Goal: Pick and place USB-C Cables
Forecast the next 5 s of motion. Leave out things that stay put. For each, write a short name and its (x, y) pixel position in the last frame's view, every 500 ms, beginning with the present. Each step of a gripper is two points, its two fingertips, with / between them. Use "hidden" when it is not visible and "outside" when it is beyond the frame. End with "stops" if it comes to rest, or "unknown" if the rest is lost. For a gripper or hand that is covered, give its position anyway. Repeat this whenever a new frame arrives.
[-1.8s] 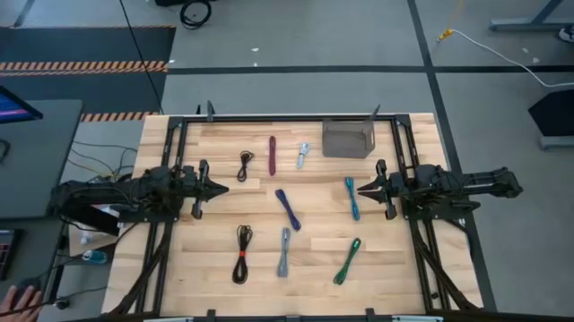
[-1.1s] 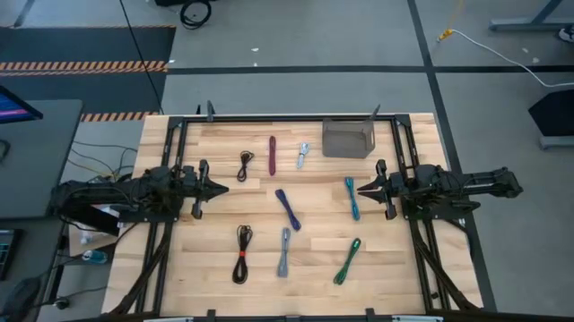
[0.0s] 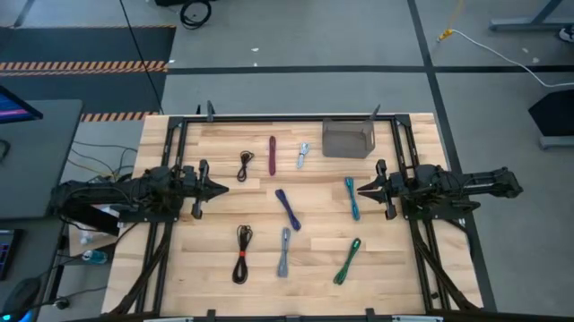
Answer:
robot's left gripper: (229, 189)/(229, 190) (229, 189)/(229, 190) (229, 189)/(229, 190) (229, 180)/(229, 181) (223, 162)/(223, 163) stops
robot's right gripper: (358, 192)/(357, 189) (358, 192)/(357, 189) (358, 192)/(357, 189) (358, 192)/(357, 189) (381, 170)/(380, 167) (397, 154)/(395, 151) (368, 158)/(369, 154) (361, 191)/(365, 186) (362, 215)/(367, 209) (357, 217)/(364, 210) (351, 214)/(360, 209)

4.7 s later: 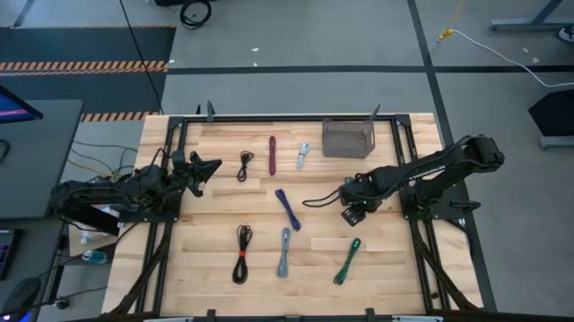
teal coiled cable: (352, 198) (352, 198) (352, 198) (352, 198) (352, 198) (352, 198) (346, 197) (318, 188) (304, 162) (305, 155) (313, 149)
robot's left gripper: (223, 161)/(223, 162) (223, 161)/(223, 162) (223, 161)/(223, 161) (223, 161)/(223, 161) (223, 161)/(223, 161) (223, 161)/(223, 161) (223, 161)/(223, 161) (226, 166)/(226, 166) (246, 162)/(247, 164) (293, 146)/(294, 162) (303, 127)/(302, 145)
robot's right gripper: (356, 217)/(364, 211) (350, 214)/(359, 209) (348, 207)/(358, 204) (353, 217)/(363, 214) (350, 218)/(360, 216) (352, 214)/(359, 212) (355, 215)/(356, 215) (327, 206)/(327, 205) (314, 176)/(314, 176) (316, 171)/(316, 170) (321, 173)/(322, 172)

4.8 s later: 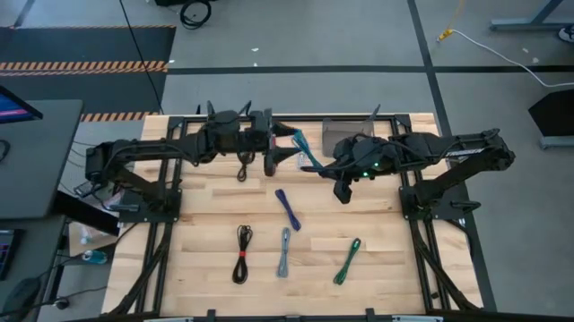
teal coiled cable: (310, 151) (316, 145) (322, 140) (310, 150) (307, 150) (300, 157) (303, 153) (303, 152) (303, 149) (305, 144) (309, 138)
robot's left gripper: (302, 131)/(303, 148) (304, 138)/(302, 155) (303, 143)/(301, 160) (304, 133)/(302, 151) (304, 133)/(301, 150) (304, 134)/(302, 149) (304, 138)/(302, 150) (303, 142)/(303, 144) (305, 139)/(305, 141) (304, 134)/(304, 136) (304, 128)/(304, 130)
robot's right gripper: (320, 173)/(321, 172) (323, 169)/(323, 168) (333, 160)/(333, 159) (323, 168)/(324, 167) (319, 167)/(319, 166) (314, 173)/(314, 172) (315, 169)/(316, 167) (315, 169)/(316, 168) (312, 171)/(314, 164) (318, 171)/(318, 161) (324, 164)/(325, 155)

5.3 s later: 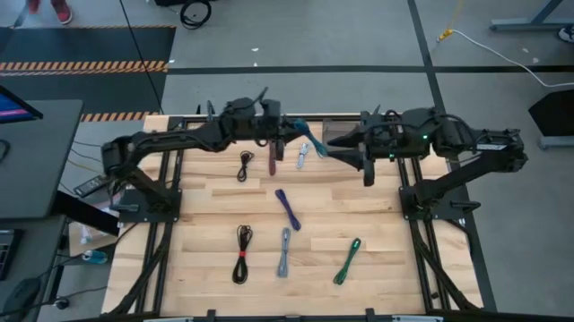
teal coiled cable: (311, 138) (342, 125) (352, 109) (356, 107) (355, 111) hidden hidden hidden hidden (343, 146) (343, 146)
robot's left gripper: (310, 128)/(310, 130) (346, 123)/(346, 125) (356, 109)/(356, 110) (353, 96)/(354, 97) (352, 101)/(353, 101) (348, 115)/(349, 116) (347, 122)/(348, 123) (347, 123)/(351, 125) (350, 128)/(352, 131) (328, 121)/(328, 122) (280, 135)/(280, 136)
robot's right gripper: (329, 153)/(329, 143) (331, 153)/(331, 143) (331, 154)/(331, 143) (331, 154)/(331, 144) (331, 154)/(331, 143) (333, 159)/(331, 148) (333, 158)/(331, 147) (333, 158)/(331, 146) (342, 154)/(341, 143) (349, 158)/(348, 148) (344, 174)/(345, 166)

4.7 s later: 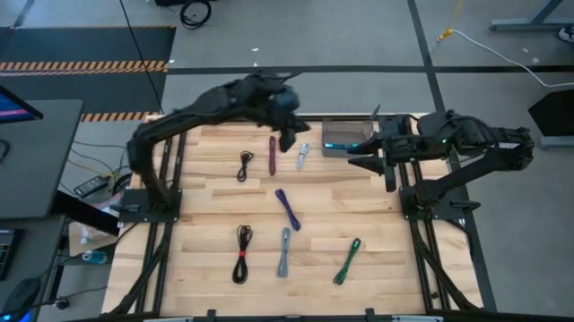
robot's left gripper: (309, 129)/(309, 129) (269, 144)/(270, 144) (247, 151)/(248, 152) (218, 133)/(219, 134) (204, 125)/(205, 127) stops
robot's right gripper: (349, 161)/(348, 152) (334, 183)/(335, 175) (304, 202)/(306, 192) (291, 213)/(295, 201) (284, 216)/(290, 206) (286, 213)/(292, 203) (284, 217)/(289, 207) (276, 214)/(281, 204) (290, 203)/(296, 192) (286, 211)/(293, 201) (289, 217)/(294, 211)

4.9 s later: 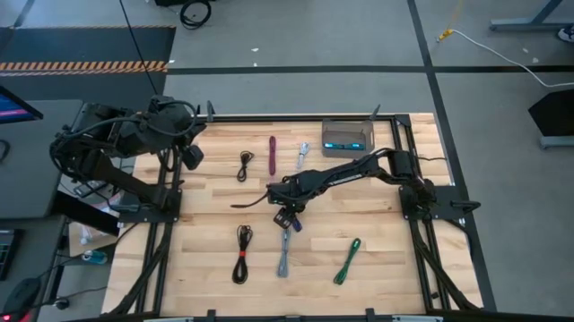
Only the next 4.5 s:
purple coiled cable: (289, 211) (313, 183) (337, 155) (353, 136) (354, 130) (348, 133) (347, 131) (347, 135) stops
robot's left gripper: (205, 124)/(206, 126) (205, 124)/(206, 126) (205, 124)/(206, 126) (205, 124)/(207, 126) (205, 124)/(207, 126) (205, 124)/(207, 126) (205, 124)/(207, 126) (205, 124)/(207, 125) (207, 124)/(208, 126) (230, 121)/(237, 128)
robot's right gripper: (287, 218)/(294, 209) (295, 208)/(296, 207) (332, 150)/(333, 149) (356, 137)/(356, 136) (356, 132)/(356, 131) (347, 137)/(347, 136) (350, 133)/(350, 132) (350, 135)/(350, 134) (350, 137)/(351, 132) (340, 118)/(341, 111)

